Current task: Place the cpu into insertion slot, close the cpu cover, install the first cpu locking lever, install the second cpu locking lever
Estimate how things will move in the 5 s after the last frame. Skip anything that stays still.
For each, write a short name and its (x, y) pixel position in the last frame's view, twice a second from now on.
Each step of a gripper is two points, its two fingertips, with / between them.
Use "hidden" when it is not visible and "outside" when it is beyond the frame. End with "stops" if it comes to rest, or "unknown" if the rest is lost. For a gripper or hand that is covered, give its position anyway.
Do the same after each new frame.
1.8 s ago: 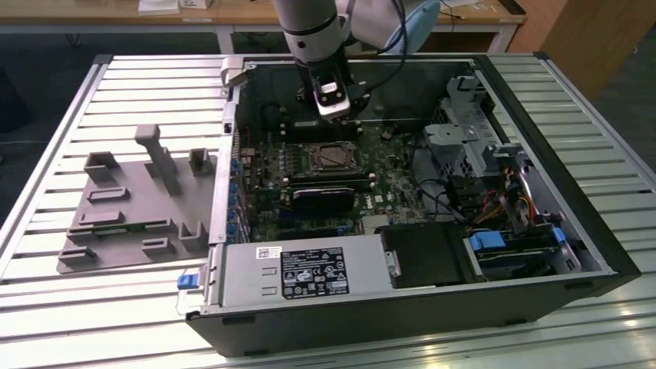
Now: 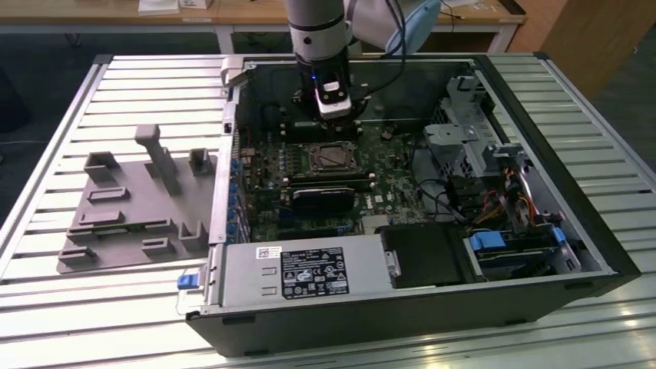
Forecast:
gripper: (335, 143)/(335, 143) (333, 146)/(333, 146) (334, 148)/(334, 148) (334, 150)/(334, 150) (334, 152)/(334, 152) (335, 153)/(335, 153) stops

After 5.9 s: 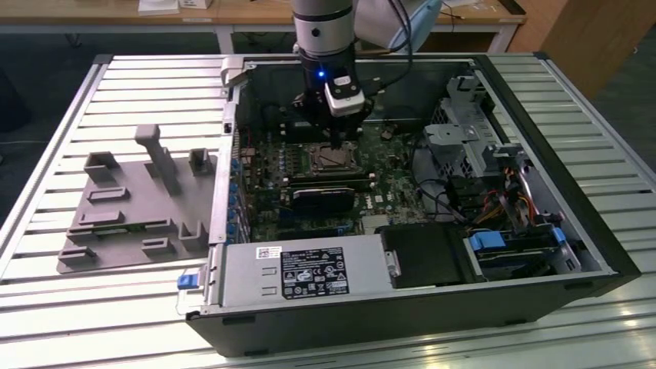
gripper: (338, 151)/(338, 151) (338, 150)/(338, 150) (338, 150)/(338, 150) (338, 150)/(338, 150) (338, 153)/(338, 153) (339, 158)/(339, 158) (340, 164)/(340, 164) (339, 167)/(339, 167) (337, 166)/(336, 166) stops

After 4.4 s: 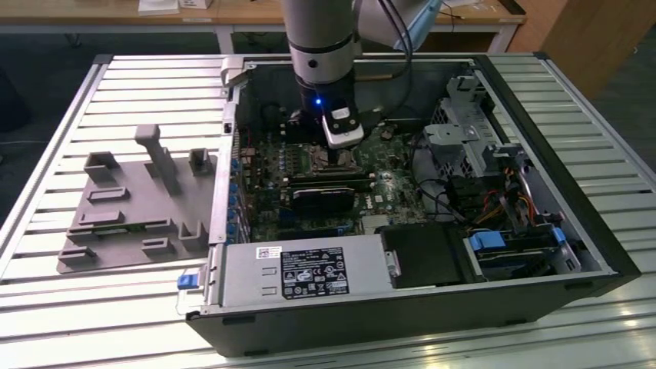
gripper: (335, 164)/(335, 164) (334, 164)/(333, 164) (333, 168)/(333, 168) (333, 171)/(333, 171) (331, 172)/(331, 172) (329, 172)/(329, 172) (326, 174)/(326, 174) (325, 175)/(325, 175) stops

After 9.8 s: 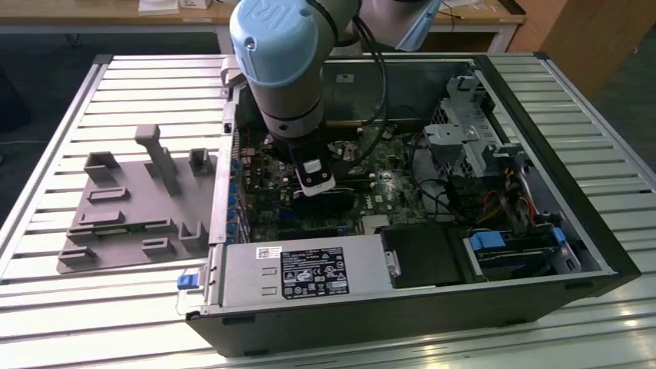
gripper: (310, 175)/(310, 175) (310, 175)/(310, 175) (309, 175)/(309, 175) (309, 176)/(308, 176) (309, 176)/(308, 176) (309, 175)/(308, 175) (309, 173)/(309, 173) (309, 171)/(309, 171) (310, 171)/(310, 171) (316, 171)/(316, 171) (326, 170)/(326, 170)

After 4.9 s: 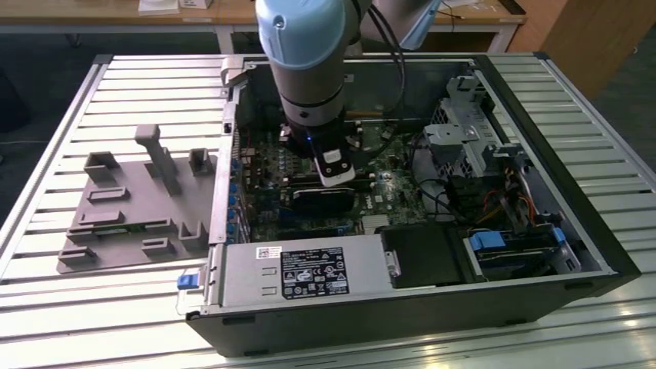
gripper: (324, 170)/(324, 170) (331, 169)/(331, 169) (333, 168)/(333, 168) (333, 165)/(332, 165) (334, 163)/(334, 163) (335, 161)/(335, 161) (336, 161)/(336, 161) (336, 159)/(336, 159) (336, 154)/(336, 154) stops

